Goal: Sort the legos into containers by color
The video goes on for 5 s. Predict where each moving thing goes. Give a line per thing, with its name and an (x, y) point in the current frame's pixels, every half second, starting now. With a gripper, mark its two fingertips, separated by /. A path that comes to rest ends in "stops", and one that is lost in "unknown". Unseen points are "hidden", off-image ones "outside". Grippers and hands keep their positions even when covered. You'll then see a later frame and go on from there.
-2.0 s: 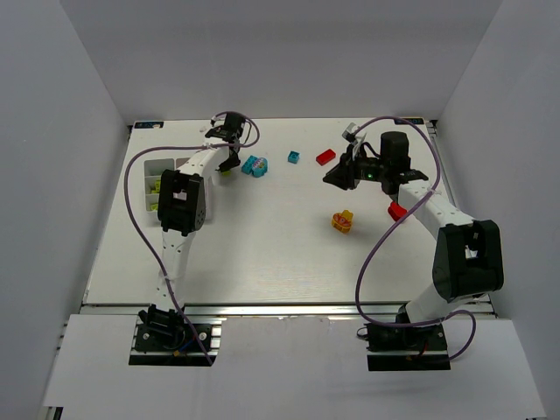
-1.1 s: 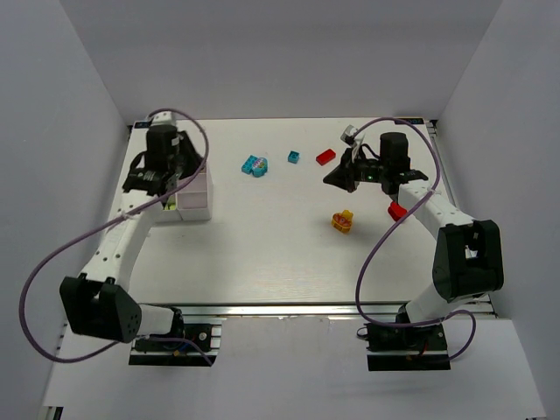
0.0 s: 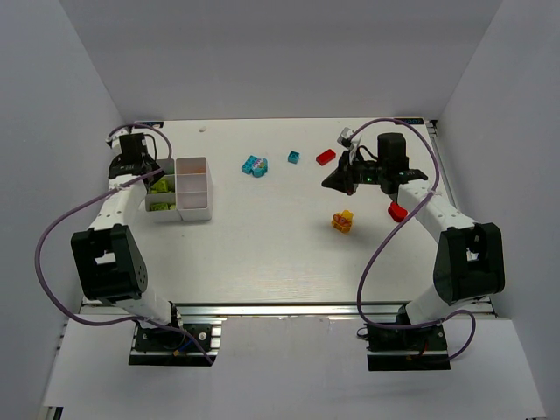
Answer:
rounded red lego piece: (397, 211) (397, 211) (397, 211) (397, 211) (397, 211) (397, 211) (377, 209) (320, 203) (283, 219) (282, 214) (250, 197)
robot's left gripper: (146, 181)/(155, 174) (144, 183)/(155, 174) (143, 183)/(155, 173) (140, 173)/(159, 156) (214, 189)/(229, 181) (217, 204)/(233, 195) (216, 206)/(232, 196) (257, 206)/(269, 200) (275, 212)/(287, 208) (279, 216)/(287, 214) (248, 200)/(256, 196)
robot's right gripper: (322, 183)/(322, 183) (322, 183)/(322, 183) (321, 187)/(324, 182) (349, 171)/(359, 162) (381, 204)/(402, 193) (387, 214)/(406, 206) (389, 211)/(400, 206) (317, 213)/(317, 198) (283, 226)/(281, 211) (280, 222)/(279, 207) (287, 225)/(289, 197)

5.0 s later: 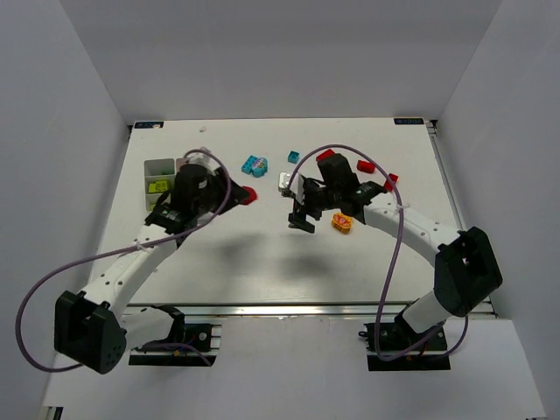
rounded red lego piece: (247, 195) (197, 184) (186, 179) (190, 181) (197, 188) (197, 188) hidden hidden (197, 188) stops
orange patterned lego piece: (341, 223) (341, 223) (341, 223) (341, 223) (341, 223) (341, 223) (341, 223) (338, 222) (326, 218) (302, 216) (300, 212)
small yellow lego brick: (347, 215) (347, 215) (347, 215) (347, 215) (347, 215) (347, 215) hidden (344, 214) (330, 210) (308, 206) (305, 202)
robot's left gripper: (240, 198)/(249, 193) (188, 174)/(195, 165) (180, 182)/(185, 172) (184, 185)/(189, 175) (184, 187)/(193, 169) (214, 196)/(227, 181) (242, 210)/(256, 197) (252, 212)/(264, 199) (277, 217)/(289, 207) (295, 210)/(304, 204) (297, 213)/(303, 209)
robot's right gripper: (289, 225)/(292, 198) (303, 200)/(303, 200) (307, 196)/(307, 196) (308, 195)/(308, 195) (310, 206)/(316, 190) (343, 222)/(355, 205) (340, 226)/(353, 211) (339, 226)/(349, 214) (326, 218)/(331, 201) (305, 222)/(306, 202) (300, 217)/(302, 197)

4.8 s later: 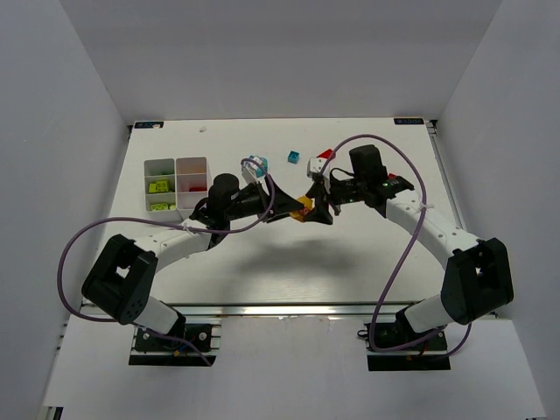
orange patterned lego piece: (299, 213) (300, 211) (282, 220) (275, 230) (276, 232) (272, 227) (244, 203) (217, 178) (188, 177) (185, 172) (188, 164)
small yellow lego brick: (305, 202) (304, 202) (286, 210) (279, 221) (280, 223) (282, 221) (292, 211) (301, 200) stops
robot's left gripper: (296, 212)/(304, 206) (298, 213)/(303, 210) (279, 217)/(286, 221) (269, 227)/(275, 236) (269, 228)/(275, 237) (271, 226)/(277, 235) (264, 222)/(271, 229) (214, 186)/(223, 182) (177, 184)/(182, 174) (177, 179)/(180, 168) (183, 168)/(185, 156)
robot's right gripper: (302, 218)/(304, 198) (299, 220)/(302, 194) (313, 217)/(312, 191) (296, 228)/(287, 205) (289, 235)/(279, 216) (283, 230)/(276, 217) (283, 218)/(280, 209) (302, 204)/(302, 194) (300, 200)/(301, 190) (300, 202)/(301, 193) (301, 204)/(301, 195)

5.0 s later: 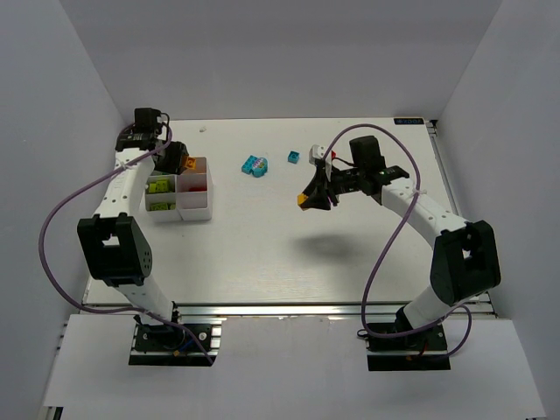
small yellow lego brick: (303, 199) (303, 199) (303, 199) (252, 178) (203, 160) (190, 164) (198, 170) (203, 171) stops
robot's left gripper: (184, 167)/(185, 156) (184, 173)/(187, 155) (183, 172)/(187, 155) (184, 185)/(194, 169) (145, 200)/(162, 181) (136, 215)/(155, 194) (137, 215)/(157, 194) (157, 199)/(159, 197) (192, 206)/(211, 193) (212, 206)/(230, 196) (221, 209)/(240, 197)
robot's right gripper: (301, 204)/(301, 195) (301, 204)/(302, 195) (300, 205)/(301, 195) (269, 201)/(269, 191) (196, 163)/(200, 154) (189, 166)/(193, 157) (189, 170)/(197, 154) (203, 176)/(215, 153) (327, 168)/(345, 153) (383, 188)/(407, 184) (384, 173)/(404, 178)

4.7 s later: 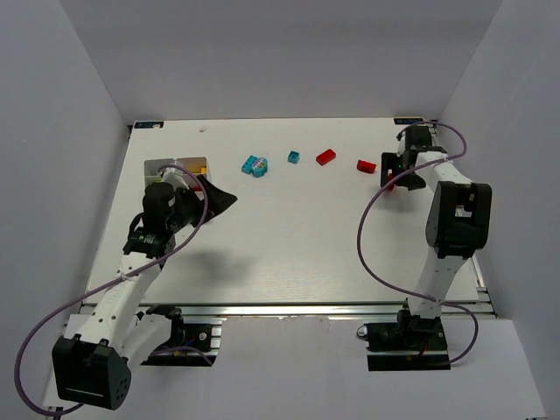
red lego brick: (390, 183) (390, 183) (380, 182) (330, 178) (252, 174) (204, 174) (189, 173) (190, 176) (195, 183) hidden hidden
robot's left gripper: (217, 207)/(235, 197) (221, 210)/(240, 197) (221, 209)/(239, 197) (198, 213)/(217, 199) (161, 221)/(181, 200) (149, 228)/(171, 206) (148, 235)/(170, 213) (152, 235)/(174, 213) (158, 229)/(180, 208) (216, 206)/(219, 204) (228, 195)/(242, 186)
robot's right gripper: (384, 188)/(409, 189) (383, 176)/(400, 181) (382, 182)/(391, 185) (313, 178)/(319, 172) (237, 176)/(239, 167) (198, 180)/(199, 170) (183, 178)/(186, 168) (183, 178)/(186, 168) (185, 188)/(191, 170) (267, 123)/(268, 122) (357, 169)/(372, 153)

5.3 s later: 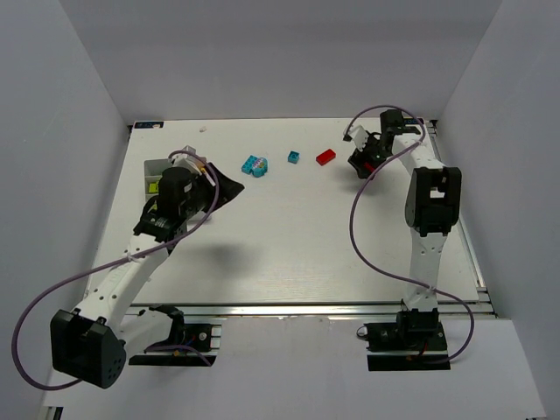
red lego brick: (366, 166) (361, 168) (332, 181) (280, 199) (273, 203) (267, 207) (221, 189) (192, 179) (188, 180) (189, 182) (190, 184)
robot's left gripper: (229, 194)/(243, 186) (228, 198)/(241, 190) (247, 197)/(260, 186) (258, 196)/(270, 185) (261, 199)/(268, 192) (262, 201)/(268, 196) (209, 191)/(216, 184) (181, 176)/(189, 169) (178, 177)/(186, 171) (170, 182)/(194, 168) (170, 176)/(195, 159)
robot's right gripper: (360, 177)/(370, 160) (365, 174)/(368, 167) (335, 184)/(336, 178) (280, 204)/(280, 197) (269, 207)/(269, 200) (268, 212)/(269, 188) (283, 206)/(291, 183) (296, 190)/(296, 190) (299, 188)/(299, 188) (302, 189)/(305, 185) (307, 151)/(325, 137)

